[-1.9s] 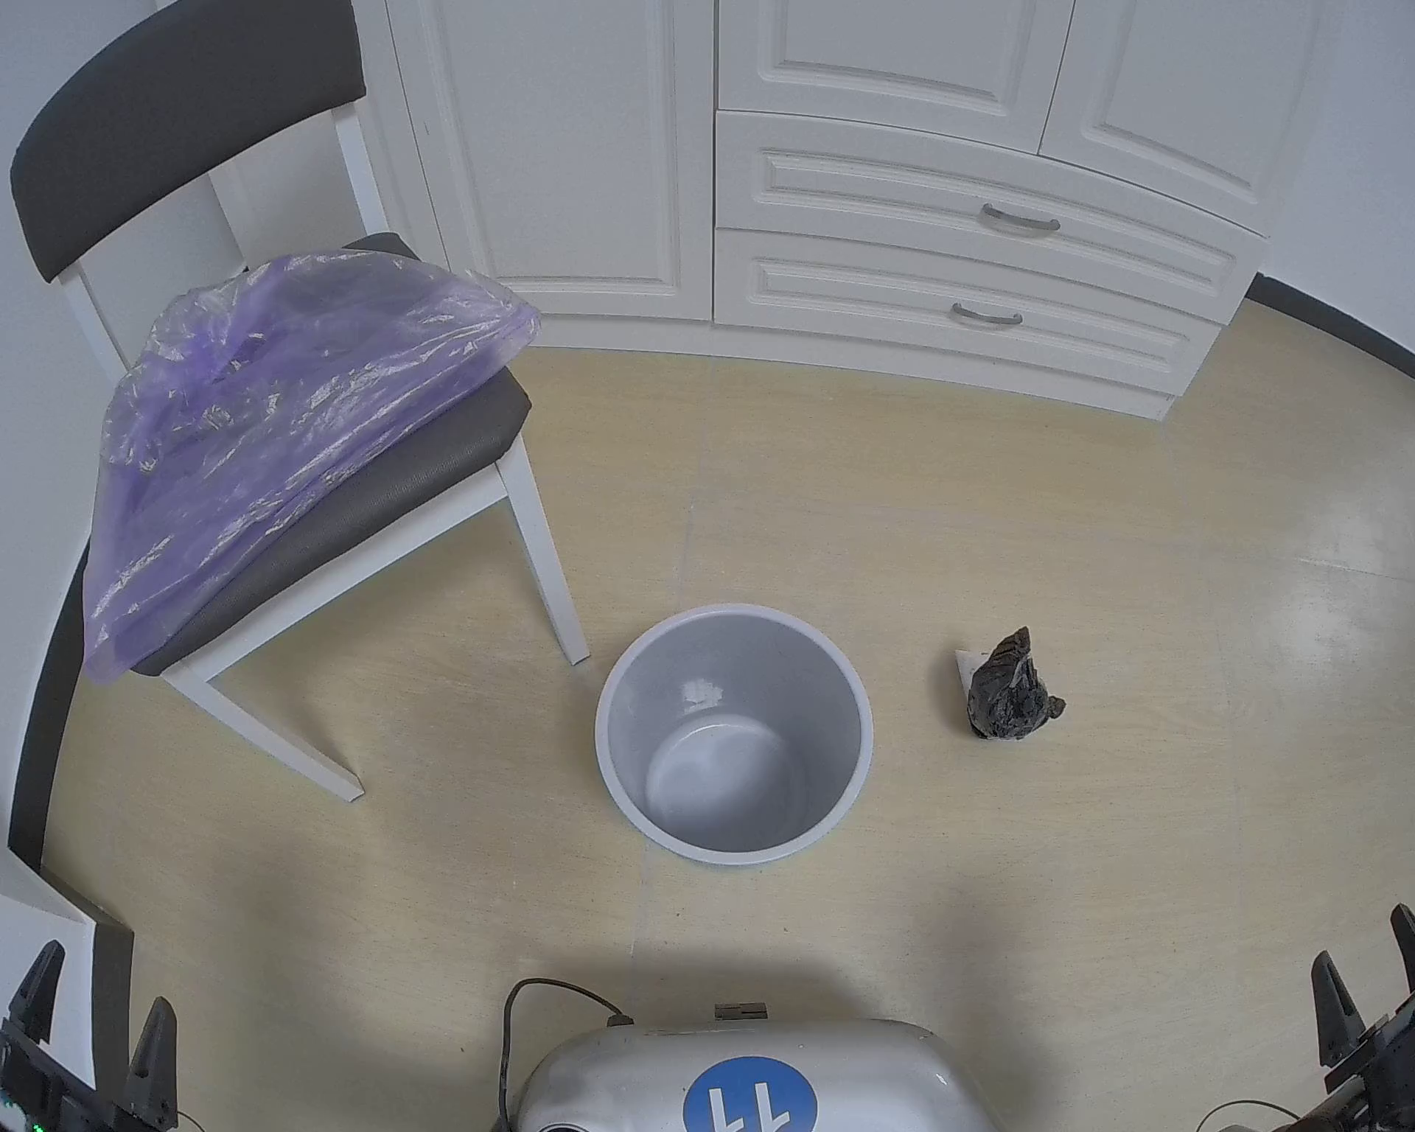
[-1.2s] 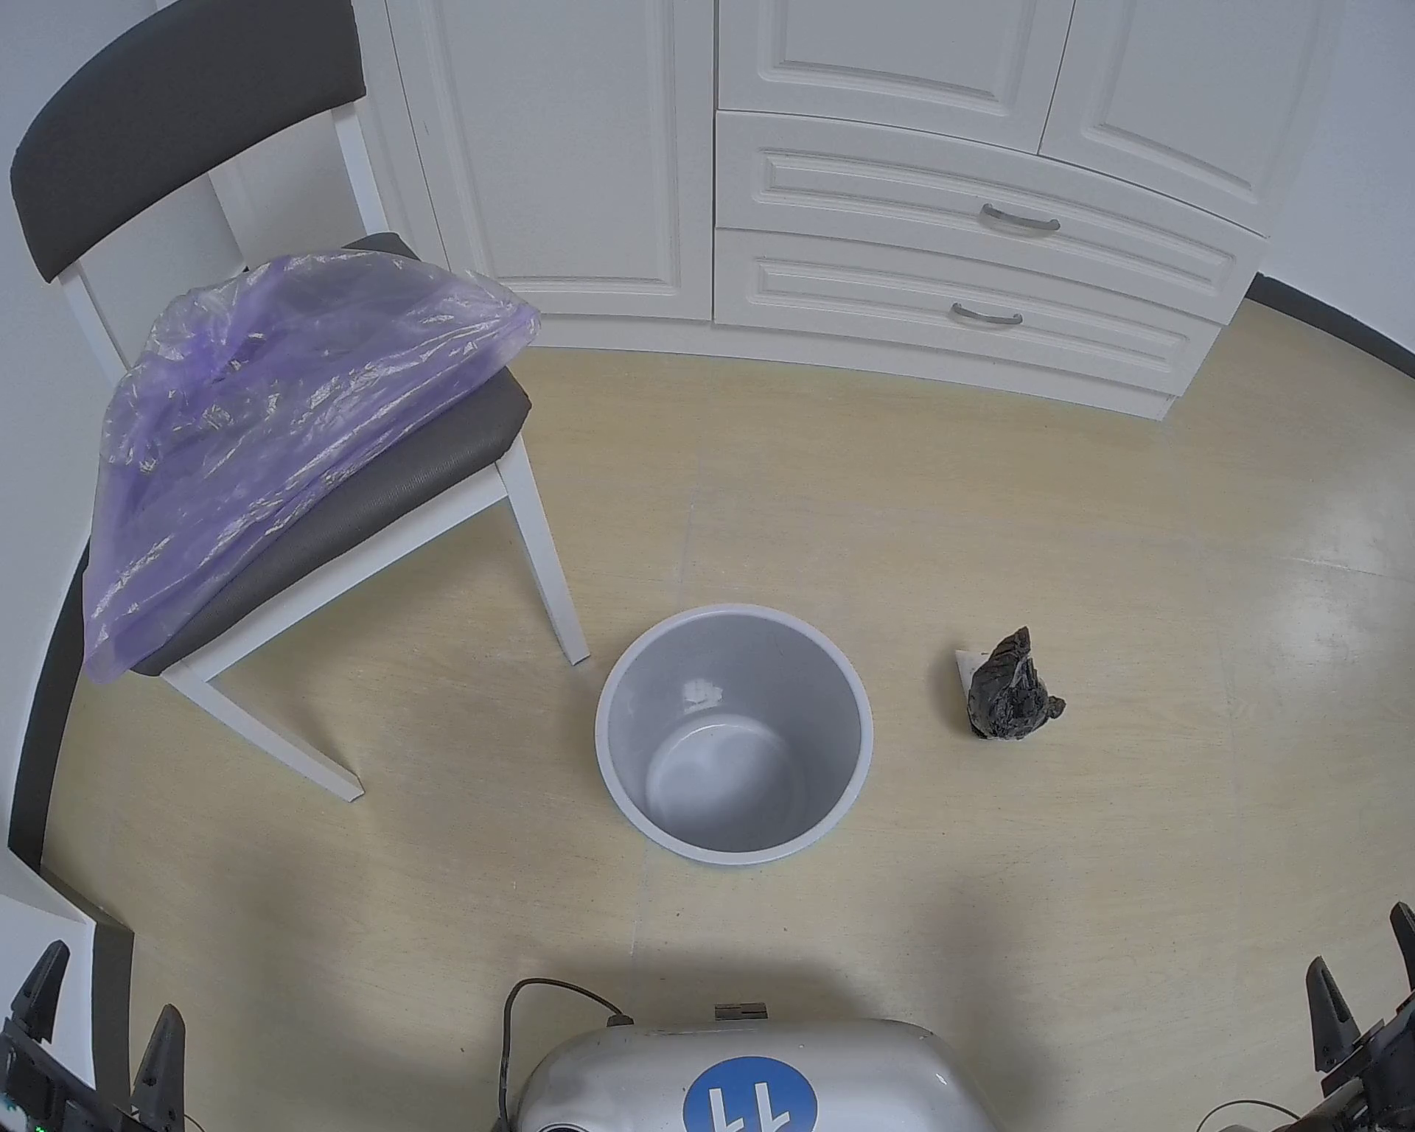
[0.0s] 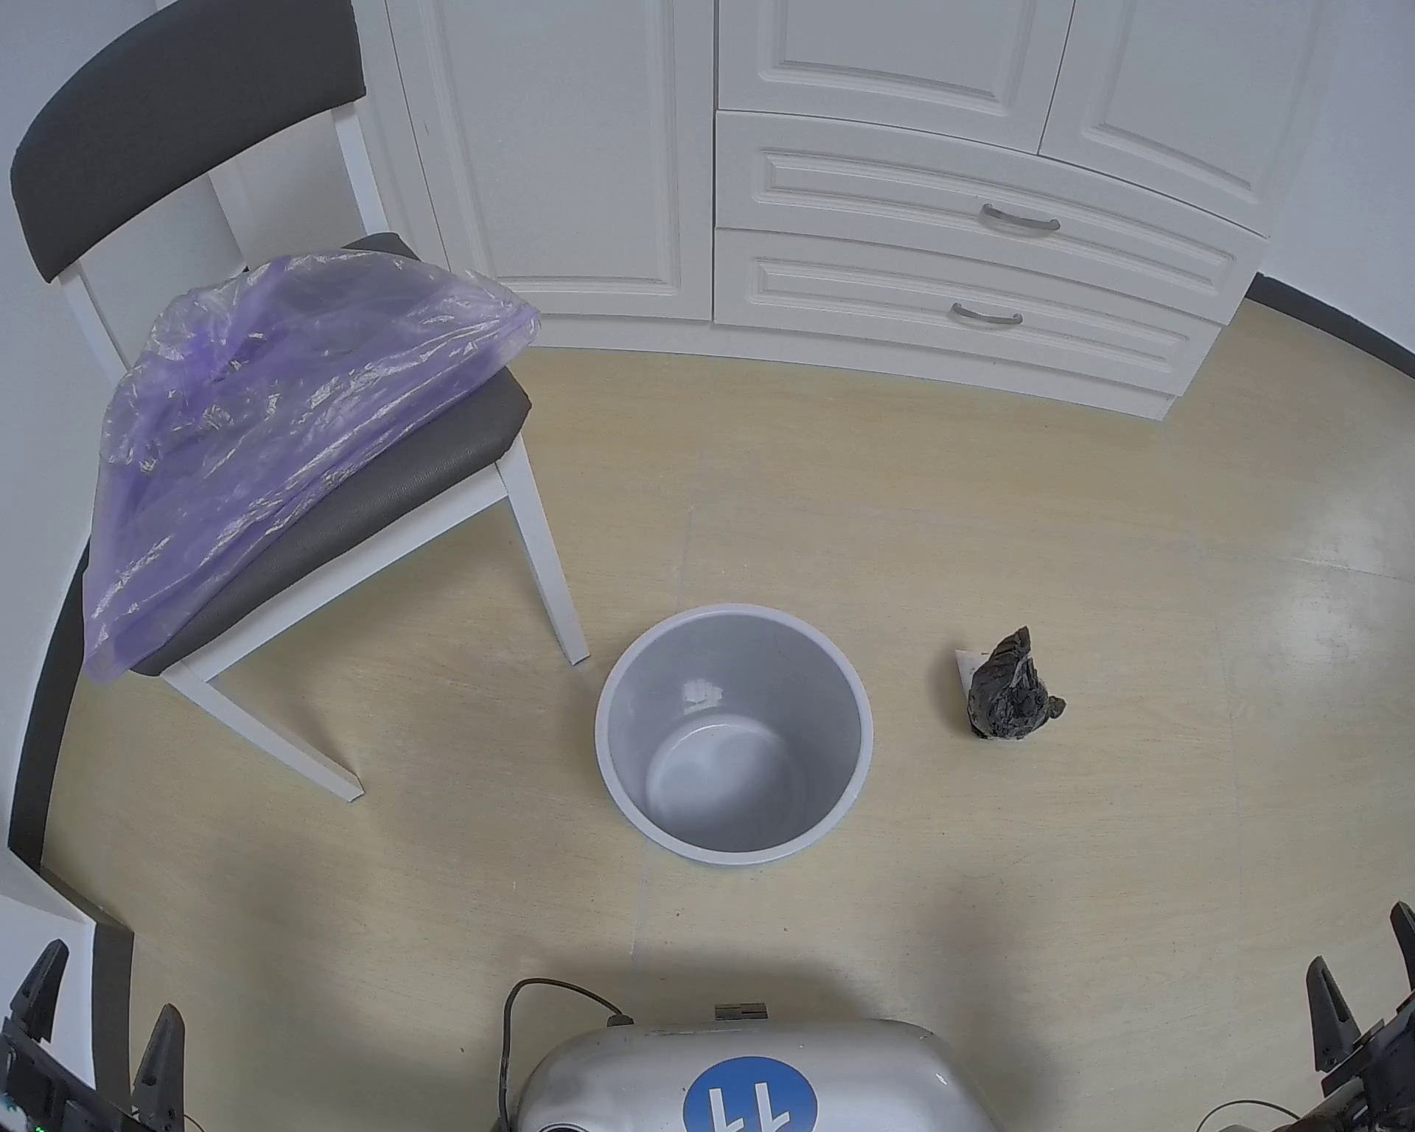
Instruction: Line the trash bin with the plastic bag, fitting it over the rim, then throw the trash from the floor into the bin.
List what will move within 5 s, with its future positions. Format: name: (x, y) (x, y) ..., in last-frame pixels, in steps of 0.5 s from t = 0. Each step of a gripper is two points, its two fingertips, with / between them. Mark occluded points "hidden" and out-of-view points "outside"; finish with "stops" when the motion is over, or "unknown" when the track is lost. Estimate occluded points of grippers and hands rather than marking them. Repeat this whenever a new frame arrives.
robot's left gripper: (65, 947)/(171, 1006) (58, 945)/(158, 996) outside/(88, 954) outside/(65, 799) outside/(70, 687) (17, 622)/(109, 681) (23, 631)/(113, 674) (13, 625)/(100, 661) (15, 610)/(100, 643) (16, 609)/(104, 638) (11, 585)/(101, 601)
robot's right gripper: (1319, 962)/(1395, 910) (1320, 961)/(1396, 909) outside outside (1399, 481)/outside (1378, 486)/outside (1376, 486)/outside (1377, 486)/outside (1379, 486)/outside (1381, 484)/outside (1392, 478)/outside

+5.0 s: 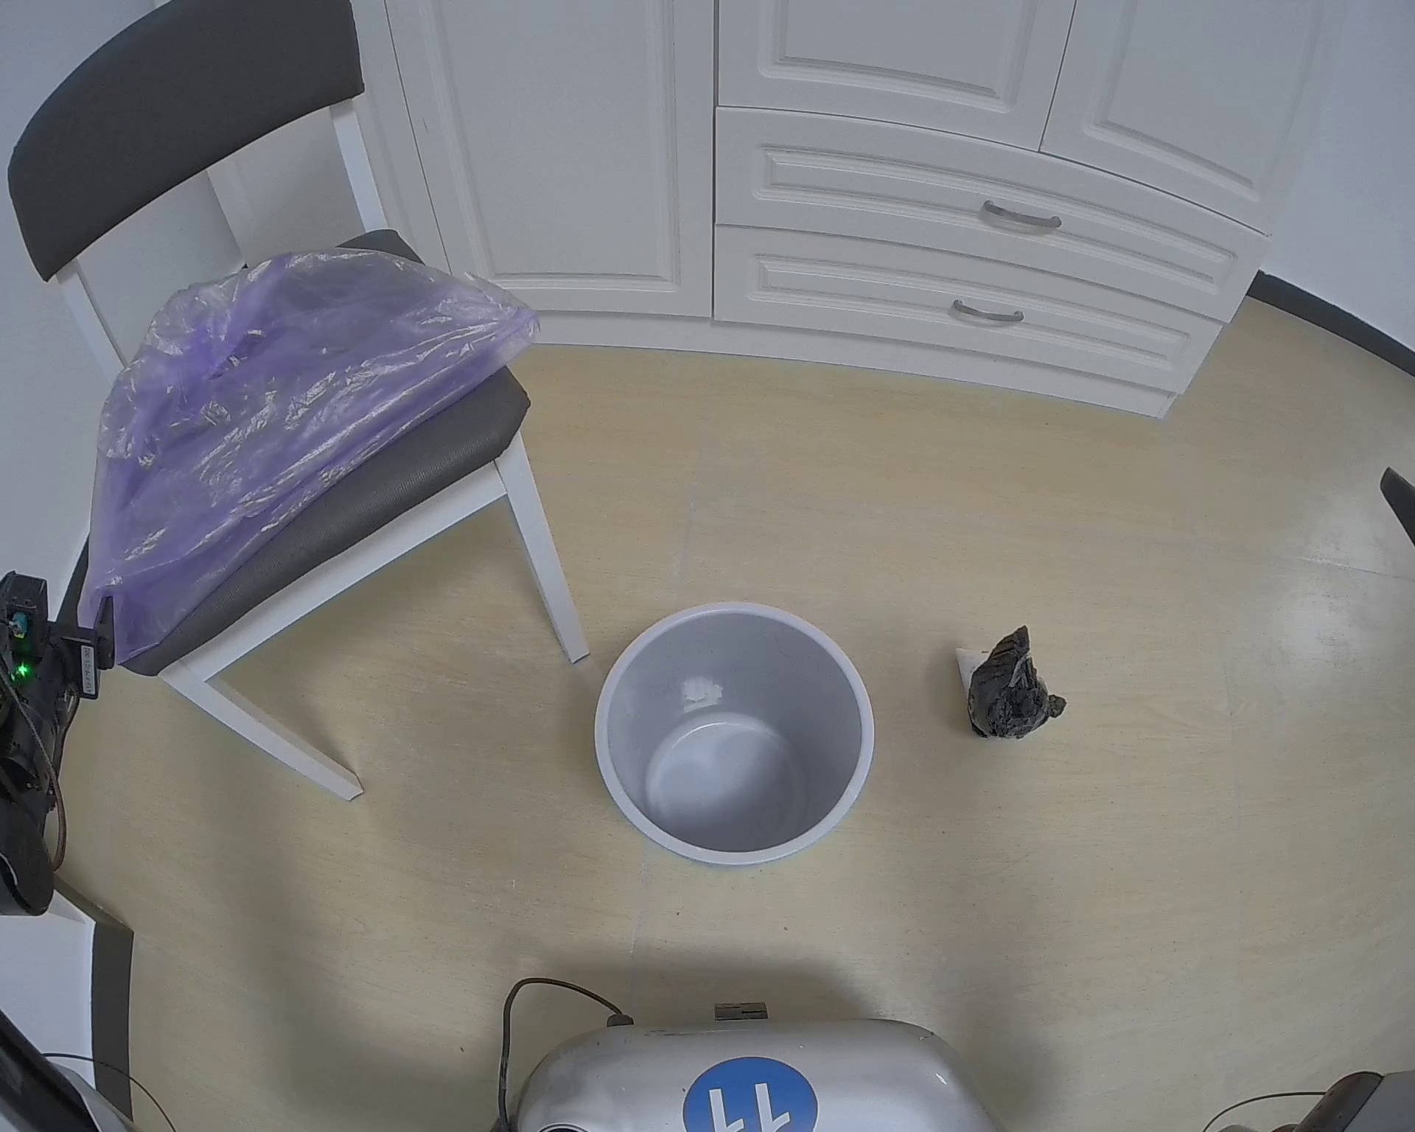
purple plastic bag: (272, 418) (270, 416) (268, 416) (267, 416) (266, 417) (272, 417) (294, 419) (320, 432) (345, 456) (370, 481) (398, 547)
robot's left gripper: (11, 585)/(101, 601) (7, 585)/(97, 598) outside/(86, 585) outside/(84, 581) (40, 583)/(45, 584) (69, 545)/(74, 546) (146, 493)/(152, 495) (138, 431)/(145, 431) (159, 390)/(167, 390) (228, 392)/(236, 394) (301, 450)/(311, 454)
robot's right gripper: (1392, 478)/outside (1404, 462)/outside (1405, 461)/outside (1404, 462)/outside (1402, 461)/outside (1355, 397)/(1412, 440) (1215, 471)/(1308, 485) (1139, 552)/(1248, 538) (1060, 556)/(1183, 543) (964, 613)/(1099, 588) (920, 653)/(1057, 627)

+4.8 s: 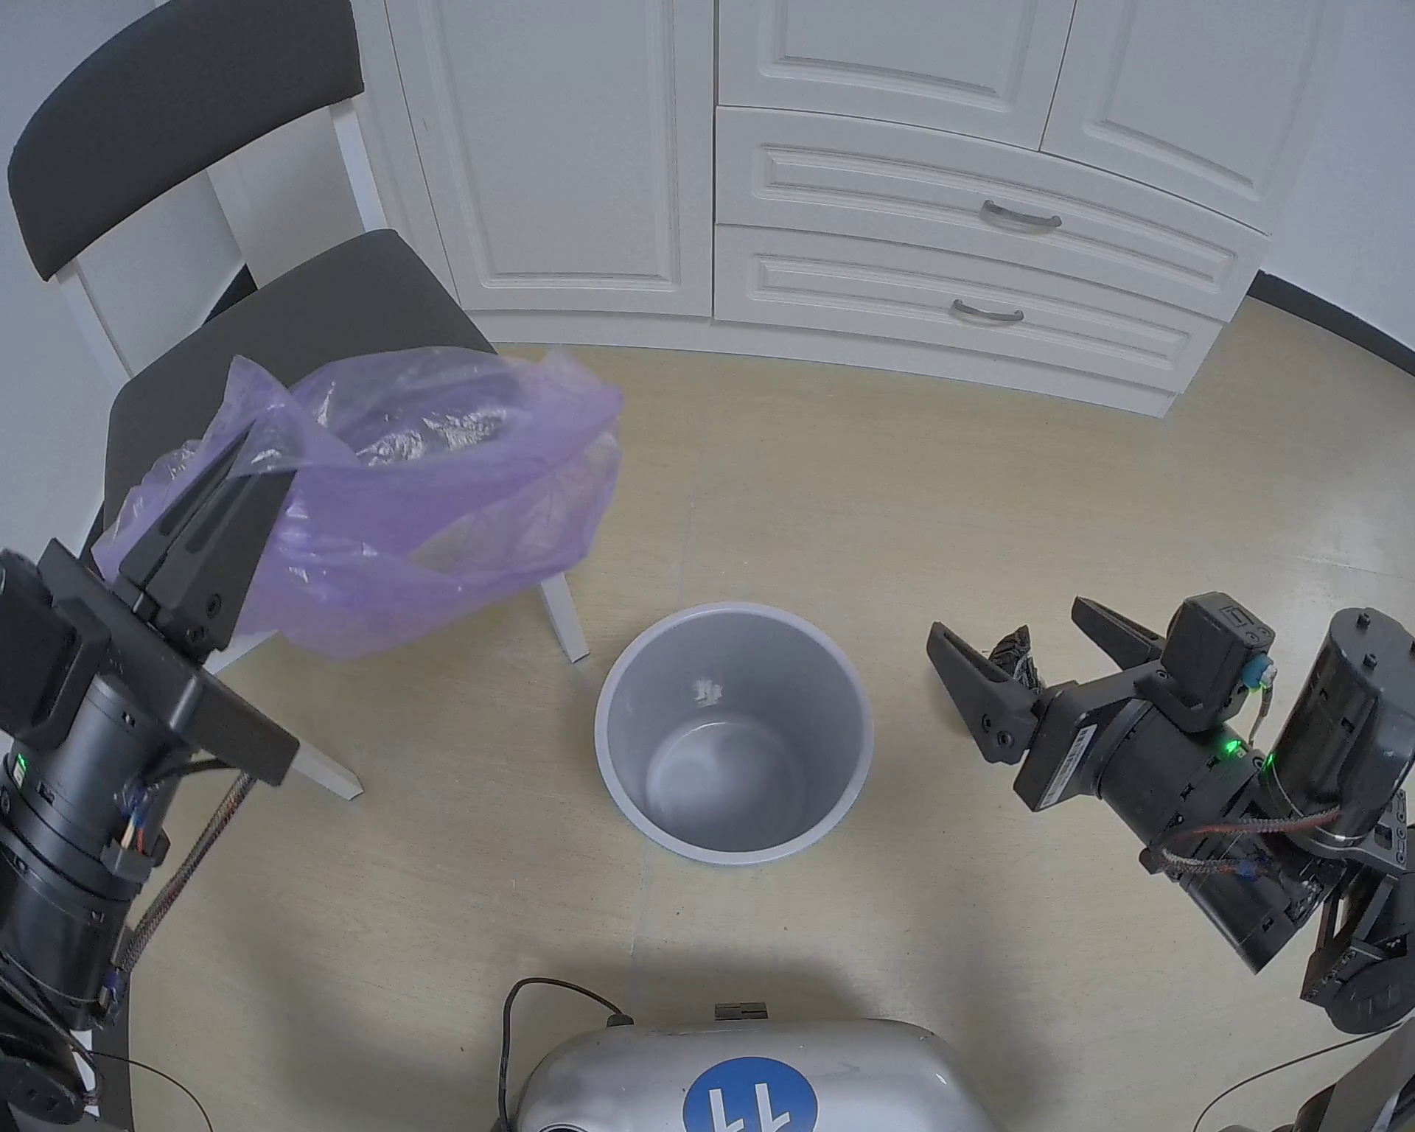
purple plastic bag: (385, 495) (417, 625) (449, 754) (441, 764) (421, 736) (387, 685) (367, 668) (367, 662) (375, 650) (390, 631) (403, 576)
robot's left gripper: (284, 433)/(293, 436) (305, 455)/(315, 459) (296, 441)/(305, 444) (310, 415)/(319, 417) (295, 381)/(305, 382) (263, 346)/(272, 347) (265, 338)/(274, 338) (254, 311)/(264, 311) (243, 296)/(251, 295) (221, 295)/(230, 293) (191, 282)/(199, 280)
robot's right gripper: (941, 633)/(1077, 608) (862, 730)/(1003, 692) (770, 902)/(913, 831) (728, 1028)/(867, 926) (604, 1031)/(743, 956) (595, 969)/(733, 919) (537, 944)/(678, 915) (529, 926)/(665, 911) (544, 905)/(677, 897) (615, 872)/(746, 860) (683, 784)/(802, 790)

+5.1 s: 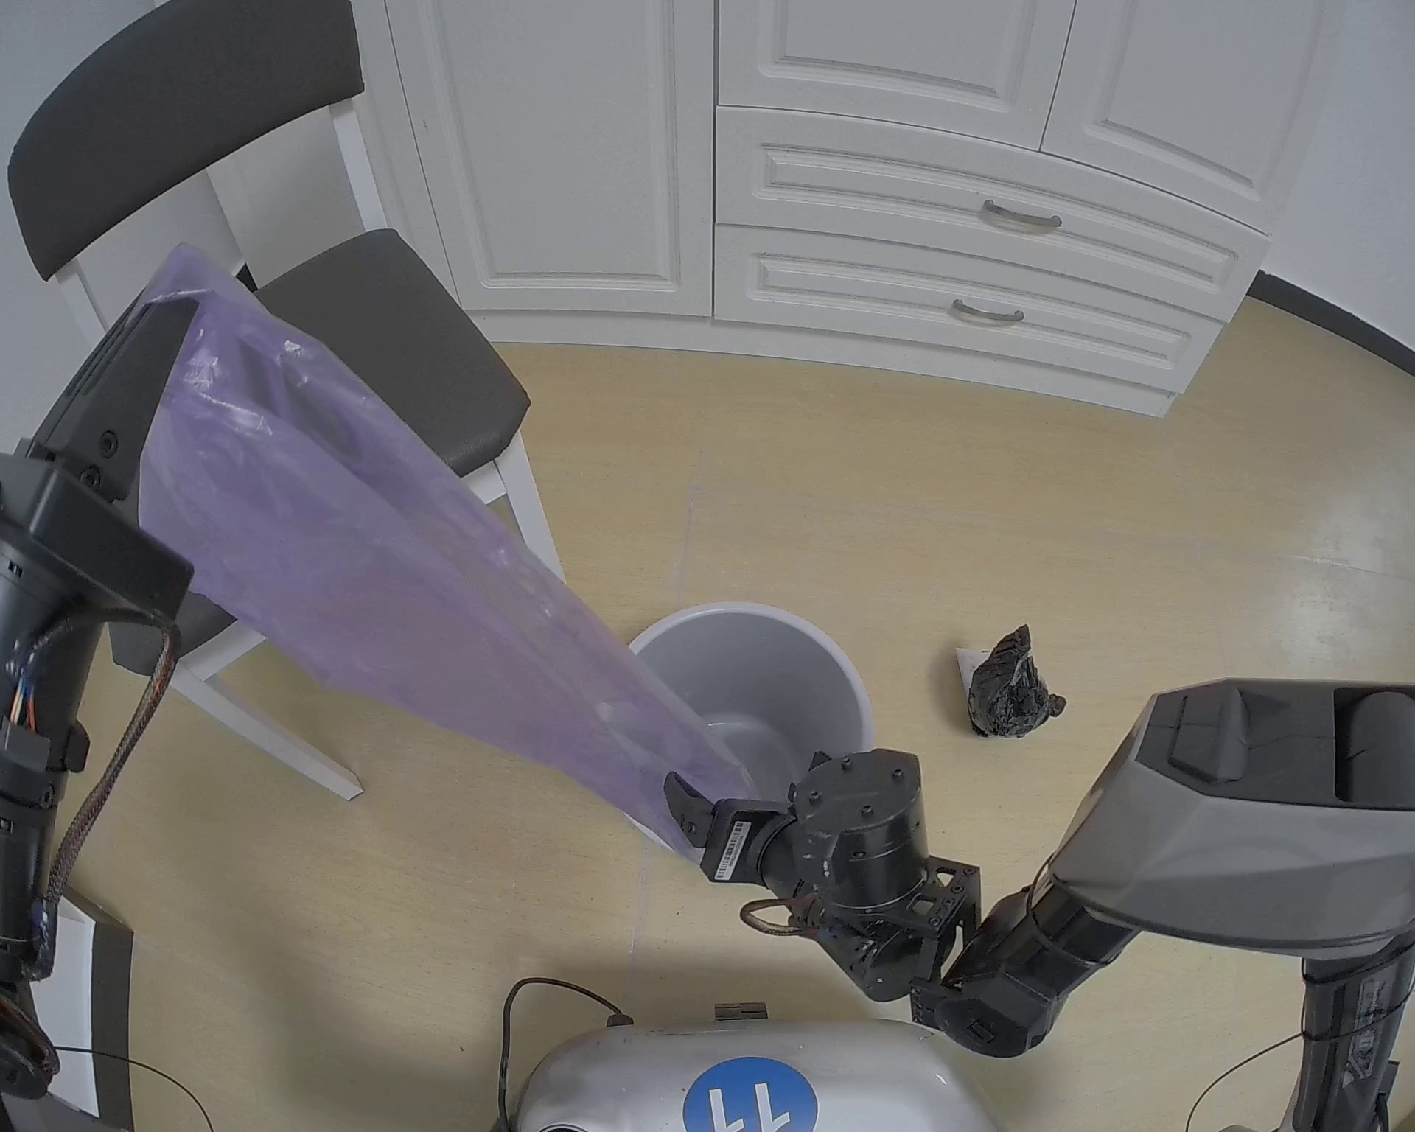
purple plastic bag: (405, 562) (400, 557) (414, 565) (517, 651) (688, 755) (786, 735) (773, 692) (757, 666) (775, 696) (779, 700) (769, 736)
robot's left gripper: (187, 280)/(195, 277) (174, 270)/(181, 267) (180, 277)/(187, 275) (253, 391)/(261, 391) (379, 618)/(388, 621) (391, 631)/(399, 633) (362, 593)/(370, 595) (334, 570)/(341, 571) (370, 557)/(378, 559) (419, 580)/(427, 582) (482, 595)/(490, 598)
robot's right gripper: (676, 779)/(791, 789) (683, 755)/(789, 779) (720, 765)/(759, 773) (793, 725)/(799, 725) (969, 648)/(974, 648) (1105, 620)/(1111, 618) (1159, 663)/(1165, 660) (1175, 677)/(1180, 673) (1145, 692)/(1151, 687) (1087, 665)/(1094, 660) (961, 713)/(969, 709)

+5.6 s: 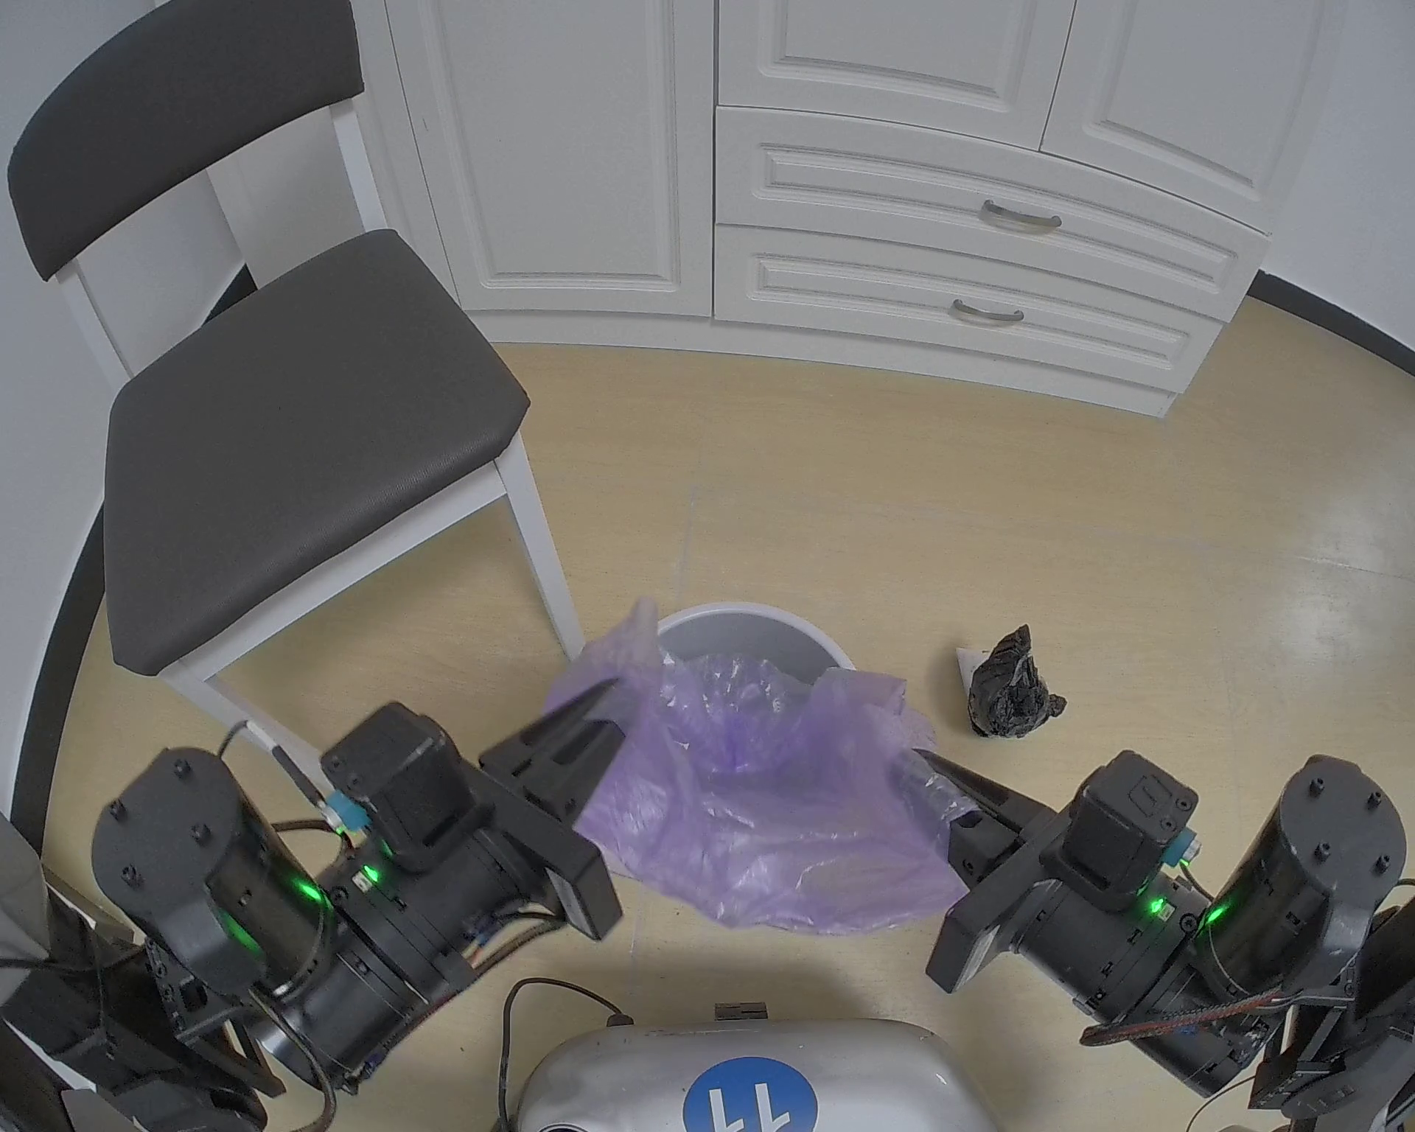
purple plastic bag: (756, 791) (739, 801) (745, 791) (762, 791) (763, 784) (755, 762) (751, 742) (765, 746) (767, 758) (766, 786) (769, 790)
robot's left gripper: (618, 694)/(628, 698) (689, 665)/(699, 669) (697, 654)/(706, 656) (719, 684)/(728, 686) (717, 683)/(724, 683) (624, 628)/(631, 628) (546, 644)/(552, 644) (569, 648)/(575, 648) (566, 685)/(572, 686) (531, 740)/(537, 742) (506, 754)/(511, 757)
robot's right gripper: (900, 767)/(908, 762) (840, 769)/(848, 764) (836, 717)/(844, 714) (842, 698)/(850, 696) (835, 679)/(841, 678) (859, 649)/(865, 649) (933, 635)/(938, 636) (946, 618)/(951, 618) (950, 669)/(955, 668) (984, 770)/(989, 767) (1020, 798)/(1025, 795)

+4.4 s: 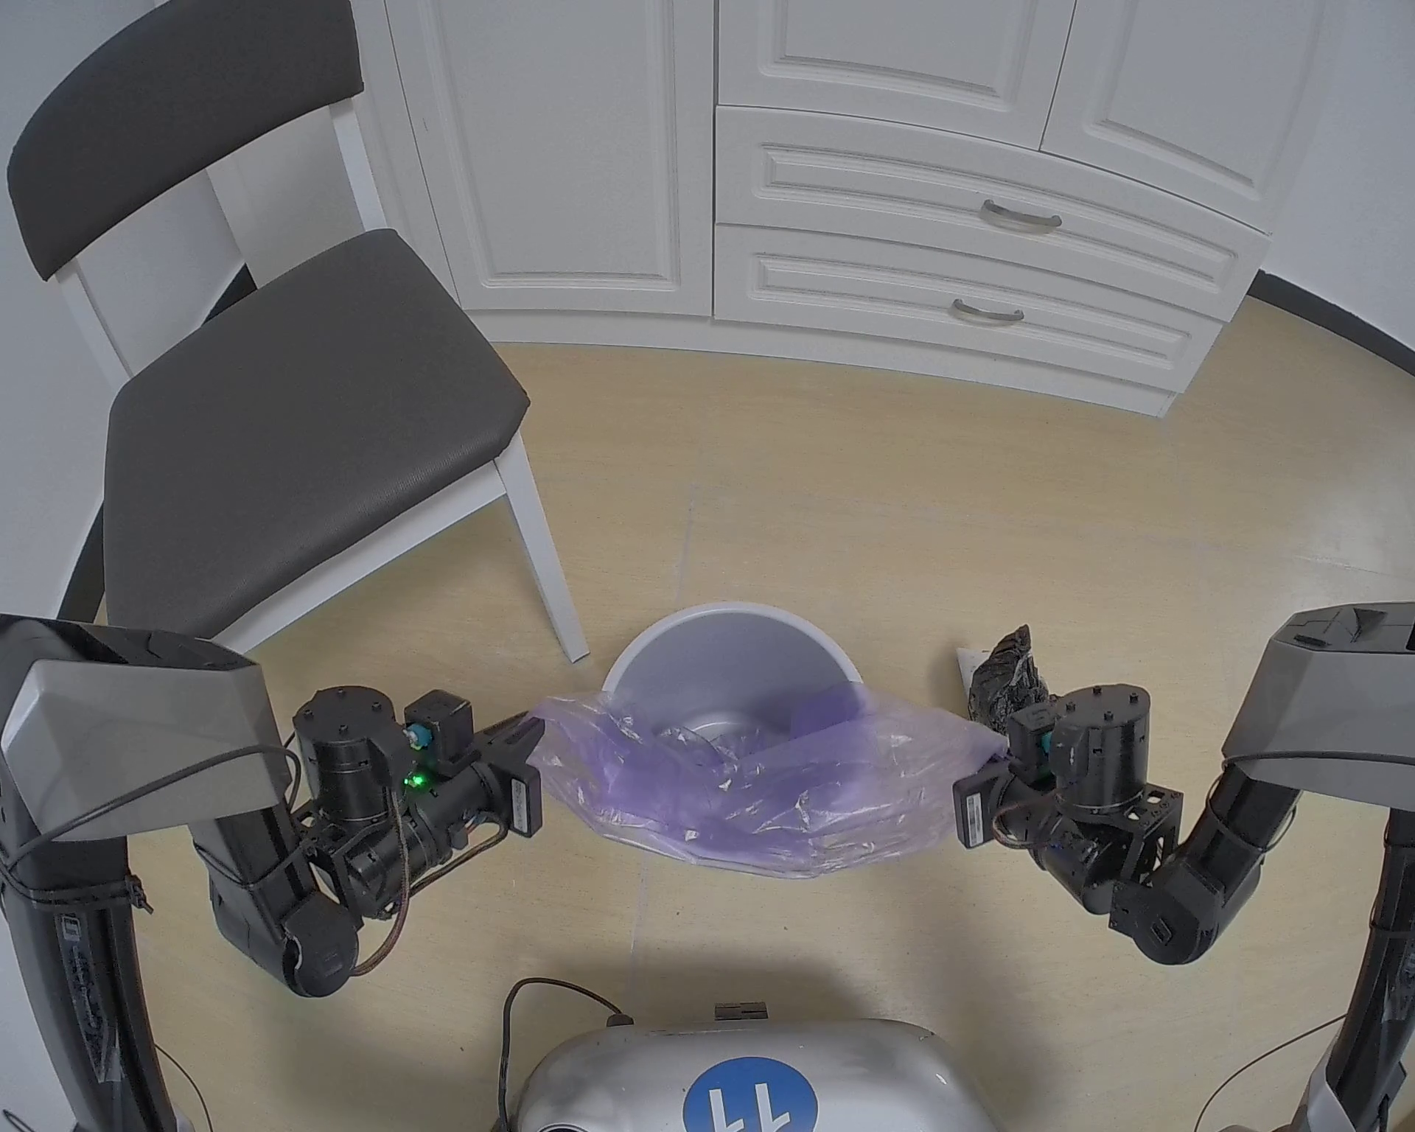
purple plastic bag: (765, 785) (768, 789) (771, 793) (775, 788) (779, 746) (785, 725) (792, 718) (796, 725) (798, 736) (800, 747) (814, 780)
robot's left gripper: (532, 721)/(538, 723) (509, 757)/(515, 760) (495, 762)/(500, 765) (495, 783)/(501, 786) (496, 724)/(502, 727) (509, 719)/(515, 721) (511, 679)/(517, 681) (542, 636)/(548, 636) (538, 676)/(544, 677) (506, 712)/(511, 713) (520, 775)/(526, 777)
robot's right gripper: (978, 749)/(983, 747) (1013, 796)/(1018, 793) (1050, 789)/(1055, 785) (1054, 806)/(1058, 802) (1079, 753)/(1084, 750) (1092, 755)/(1097, 751) (1105, 748)/(1110, 745) (1101, 715)/(1106, 712) (1093, 696)/(1098, 694) (1101, 719)/(1106, 716) (1095, 781)/(1100, 778)

